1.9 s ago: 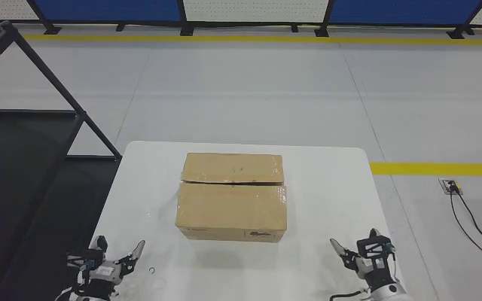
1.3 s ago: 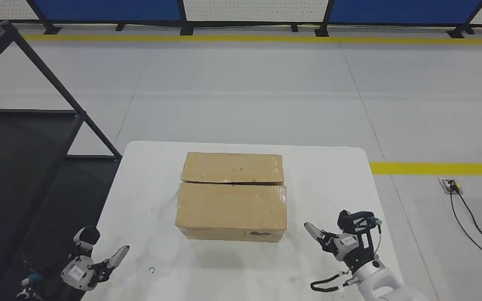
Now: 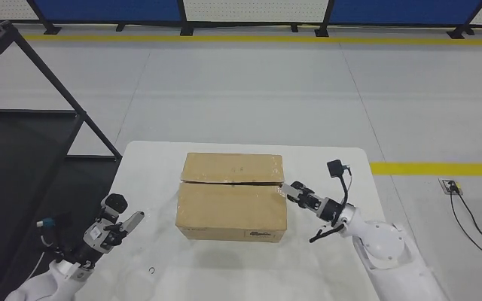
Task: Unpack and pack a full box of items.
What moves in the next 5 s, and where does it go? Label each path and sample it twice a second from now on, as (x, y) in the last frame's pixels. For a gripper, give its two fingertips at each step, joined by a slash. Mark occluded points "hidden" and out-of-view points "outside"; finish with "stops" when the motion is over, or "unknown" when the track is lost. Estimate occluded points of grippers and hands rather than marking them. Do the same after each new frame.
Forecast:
robot's left gripper: (118, 195)/(143, 215) (126, 196)/(147, 216) (148, 210)/(173, 235) (154, 220)/(182, 247) stops
robot's right gripper: (281, 187)/(290, 188) (296, 214)/(284, 203) (292, 275)/(282, 246) (294, 249)/(282, 231) (296, 211)/(281, 214) (296, 180)/(278, 200) (278, 157)/(267, 183) (276, 119)/(269, 145) (275, 117)/(267, 145) (263, 108)/(265, 139) (262, 110)/(269, 140)

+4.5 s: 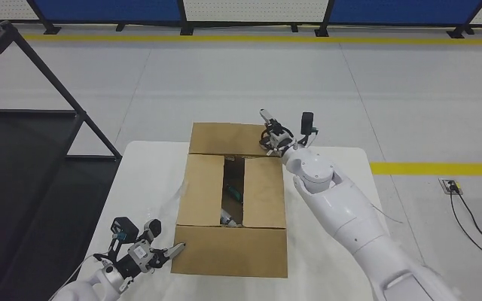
robot's left gripper: (156, 221)/(185, 246) (156, 221)/(185, 246) (145, 214)/(175, 237) (117, 209)/(147, 223) (113, 209)/(145, 222) (104, 212)/(136, 222) (95, 207)/(129, 218) (101, 196)/(137, 214) (117, 191)/(152, 203) (114, 193)/(149, 202) (102, 208)/(137, 210)
robot's right gripper: (263, 108)/(265, 139) (262, 110)/(269, 140) (238, 114)/(240, 144) (219, 144)/(232, 172) (208, 168)/(227, 191) (204, 157)/(217, 182) (179, 149)/(192, 174) (155, 152)/(173, 173) (148, 165)/(166, 182) (154, 164)/(168, 179) (201, 145)/(202, 160)

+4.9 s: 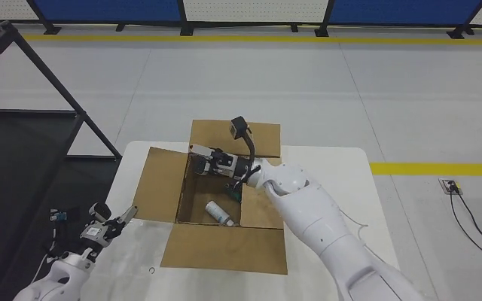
robot's left gripper: (102, 205)/(137, 208) (105, 212)/(143, 216) (90, 197)/(132, 204) (87, 167)/(136, 186) (190, 169)/(227, 199) (196, 174)/(231, 199) (229, 187)/(257, 195) (242, 185)/(268, 190) (253, 173)/(278, 181) (286, 173)/(320, 187) (301, 181)/(336, 193)
robot's right gripper: (193, 147)/(195, 162) (229, 149)/(221, 160) (241, 157)/(231, 167) (268, 163)/(255, 173) (343, 192)/(310, 187) (343, 197)/(311, 192) (366, 212)/(328, 205) (366, 212)/(329, 206) (359, 213)/(324, 206) (371, 229)/(328, 213) (363, 243)/(324, 223)

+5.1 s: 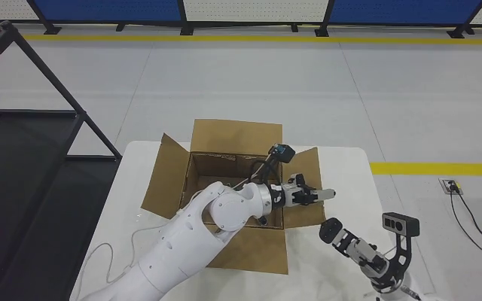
robot's left gripper: (301, 181)/(336, 194) (300, 176)/(335, 188) (243, 145)/(276, 159) (128, 152)/(151, 160) (94, 174)/(108, 180) (63, 191)/(68, 198) (63, 201)/(67, 211) (56, 197)/(51, 202) (50, 203)/(39, 209) stops
robot's right gripper: (362, 246)/(322, 224) (340, 224)/(318, 214) (331, 198)/(316, 200) (315, 202)/(309, 211) (302, 202)/(301, 210) (238, 201)/(263, 192) (211, 192)/(243, 184) (189, 204)/(231, 182) (212, 200)/(251, 185) (214, 201)/(253, 186) (230, 205)/(263, 182)

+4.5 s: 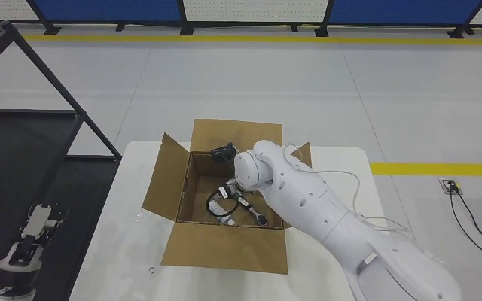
green-handled ratchet wrench: (247, 205) hidden hidden hidden hidden hidden (239, 186) (231, 175) (235, 182) (258, 168) (309, 164)
robot's right gripper: (213, 200)/(251, 185) (230, 205)/(264, 182) (240, 204)/(256, 192) (239, 207)/(254, 195) (240, 212)/(253, 201) (244, 204)/(245, 204) (237, 185)/(238, 184) (230, 175)/(231, 174) (234, 181)/(235, 180) (238, 163)/(240, 163) (324, 165)/(326, 165)

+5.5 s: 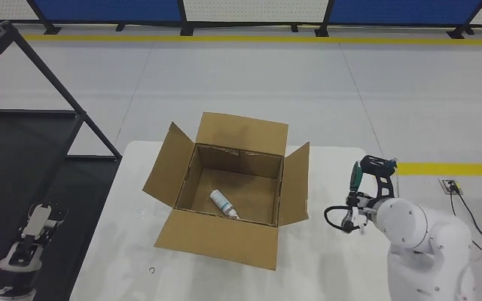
green-handled ratchet wrench: (352, 197) (352, 214) stops
robot's left gripper: (53, 203)/(43, 209) (53, 203)/(43, 209) (53, 203)/(43, 209) (53, 203)/(43, 209) (53, 203)/(43, 209) (53, 203)/(43, 209) (52, 203)/(43, 208) (42, 202)/(33, 203) stops
robot's right gripper: (349, 199)/(351, 199) (350, 217)/(351, 217) (350, 220)/(351, 221) (345, 217)/(358, 222) (342, 185)/(361, 193) (272, 150)/(298, 147) (213, 180)/(238, 168) (206, 206)/(239, 187) (205, 208)/(242, 189) (206, 217)/(237, 191) (209, 221)/(234, 199)

